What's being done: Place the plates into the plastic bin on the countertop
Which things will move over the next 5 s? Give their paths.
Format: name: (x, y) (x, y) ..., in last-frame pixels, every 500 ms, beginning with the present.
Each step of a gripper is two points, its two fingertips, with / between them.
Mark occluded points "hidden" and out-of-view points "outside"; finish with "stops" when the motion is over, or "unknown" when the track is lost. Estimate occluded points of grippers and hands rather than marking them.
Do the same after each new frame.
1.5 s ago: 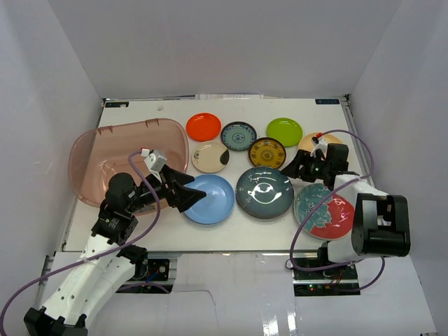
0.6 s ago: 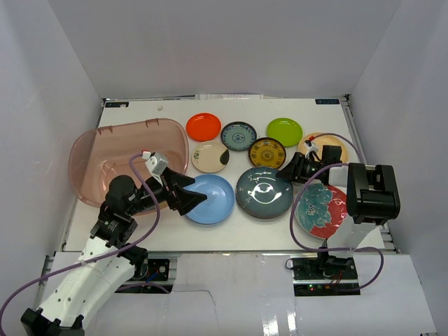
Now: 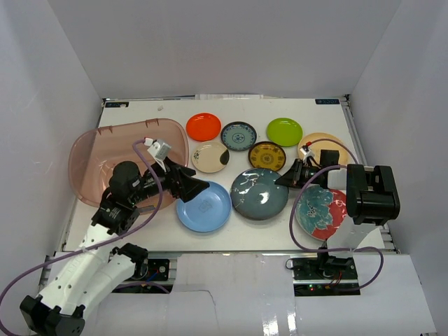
large dark teal plate: (260, 194) (253, 179) (247, 164) (231, 165) (189, 158) (146, 151) (148, 165) (147, 167) (146, 174) stops
robot's left gripper: (196, 172)/(209, 183) (201, 166)/(214, 172) (211, 170)/(221, 171) (217, 168)/(218, 168) (151, 131)/(152, 130) (130, 157)/(131, 156) (134, 172)/(135, 171) (126, 176)/(137, 160) (120, 181)/(133, 164) (151, 152)/(169, 142) (261, 203)/(277, 207)
robot's right gripper: (276, 181)/(276, 181) (282, 161)/(282, 161) (266, 149)/(266, 149) (254, 150)/(258, 150) (260, 164)/(269, 161) (261, 176)/(270, 173) (261, 179)/(271, 175) (262, 180)/(272, 177) (264, 178)/(277, 176) (275, 158)/(281, 157) (292, 134)/(301, 132)

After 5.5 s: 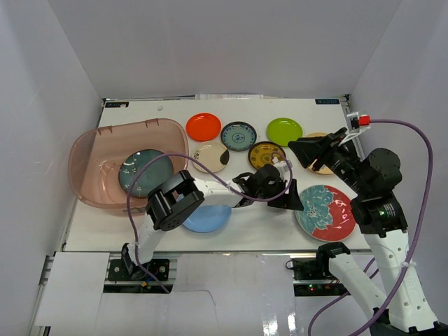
red and teal floral plate: (326, 213) (327, 213) (288, 210) (233, 176) (168, 167) (145, 167) (143, 173) (146, 174) stops
light blue plate: (204, 207) (204, 207) (204, 207) (204, 207) (204, 207) (204, 207) (204, 207) (202, 208) (214, 194) (171, 142) (145, 170)
robot's left gripper: (288, 206)/(303, 208) (302, 204)/(302, 204) (268, 209)/(268, 209) (189, 141)/(189, 141) (127, 162)/(127, 162) (127, 175)/(127, 175) (118, 188)/(132, 170) (116, 190)/(132, 174) (152, 149)/(171, 146) (144, 126)/(166, 138) (150, 129)/(173, 137)
robot's right gripper: (289, 141)/(296, 138) (286, 146)/(293, 143) (283, 149)/(292, 145) (282, 149)/(292, 144) (272, 163)/(282, 160) (241, 190)/(252, 187) (228, 202)/(238, 199) (223, 195)/(225, 194) (238, 181)/(238, 181) (201, 127)/(201, 127) (160, 148)/(160, 148)

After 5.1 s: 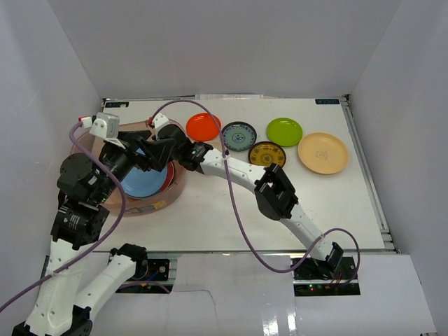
pale orange plate: (323, 153) (323, 153) (323, 153) (323, 152) (323, 147) (258, 136) (167, 125) (149, 162) (145, 171) stops
robot's left gripper: (151, 130)/(174, 138) (144, 143)/(168, 149) (179, 173)/(195, 186) (181, 174)/(197, 189) (182, 174)/(198, 189) (177, 169)/(194, 181) (129, 151)/(152, 150) (121, 154)/(144, 149) (125, 153)/(149, 148) (174, 153)/(195, 155) (209, 169)/(220, 167)
robot's right gripper: (160, 151)/(160, 150) (167, 149)/(175, 144) (320, 148)/(331, 154) (337, 161)/(347, 170) (339, 164)/(339, 164) (317, 128)/(317, 128) (188, 113)/(188, 113) (161, 149)/(161, 148) (171, 147)/(179, 143) (281, 158)/(291, 161) (281, 159)/(284, 161)

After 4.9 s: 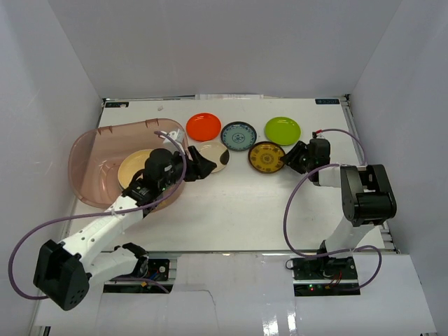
yellow patterned plate with dark rim: (267, 157) (267, 157) (208, 135) (156, 154) (145, 166) stops
cream plate with dark patch: (210, 157) (210, 157) (210, 157) (210, 157) (210, 157) (210, 157) (215, 161) (193, 142) (147, 139) (144, 157) (145, 165)
robot's left gripper: (204, 165)/(215, 164) (216, 161)/(229, 161) (184, 145)/(206, 150) (136, 148)/(162, 146) (135, 153)/(161, 151) (148, 154)/(173, 154) (149, 154)/(174, 154) (138, 153)/(164, 151) (127, 154)/(152, 150) stops
robot's right gripper: (281, 159)/(287, 163) (284, 166)/(284, 166) (233, 125)/(233, 125) (159, 139)/(159, 139) (164, 146)/(171, 143) (231, 148)/(241, 150) (226, 156)/(226, 156) (229, 127)/(229, 127) (162, 131)/(162, 131) (155, 146)/(162, 143) (248, 133)/(254, 135)

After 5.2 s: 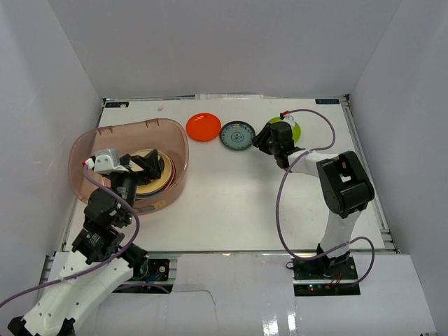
small blue patterned plate: (237, 136) (237, 136) (233, 129) (161, 138) (133, 162) (144, 165) stops
small red-orange plate: (204, 127) (204, 127) (204, 127) (204, 127) (204, 127) (204, 127) (204, 127) (204, 126) (221, 122) (159, 135) (142, 155)
robot's left gripper: (129, 153)/(155, 149) (132, 153)/(157, 149) (130, 153)/(156, 149) (122, 154)/(147, 150) (120, 154)/(146, 150) (120, 154)/(146, 150) (124, 154)/(150, 150) (128, 153)/(153, 150) (127, 153)/(153, 150) (120, 154)/(146, 151) (120, 154)/(145, 151)
robot's right gripper: (253, 139)/(259, 142) (253, 138)/(253, 138) (254, 131)/(254, 131) (179, 128)/(179, 128) (146, 153)/(147, 153) (164, 143)/(169, 141) (216, 126)/(229, 129) (216, 129)/(217, 130) (240, 133)/(240, 133) (179, 124)/(179, 124) (151, 145)/(153, 144)

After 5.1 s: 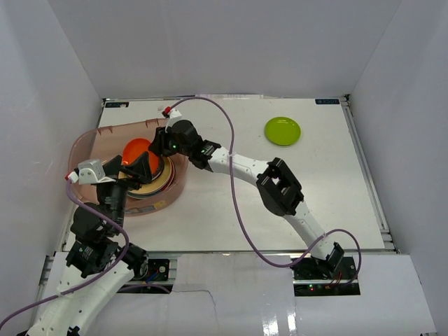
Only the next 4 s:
lime green plate: (283, 131) (283, 131) (282, 131) (271, 127) (213, 115) (151, 150) (145, 160) stops
robot's left gripper: (120, 154)/(145, 151) (121, 154)/(146, 151) (121, 154)/(146, 151) (123, 154)/(148, 151) (124, 153)/(149, 151) (122, 154)/(147, 150) (122, 154)/(146, 150) (139, 151)/(163, 150) (169, 153)/(190, 159)
robot's right gripper: (149, 147)/(155, 146) (215, 120)/(215, 120) (292, 140)/(301, 148) (294, 139)/(294, 139) (220, 106)/(220, 106) (165, 142)/(165, 142) (150, 144)/(160, 140) (203, 133)/(222, 124) (268, 153)/(291, 150)

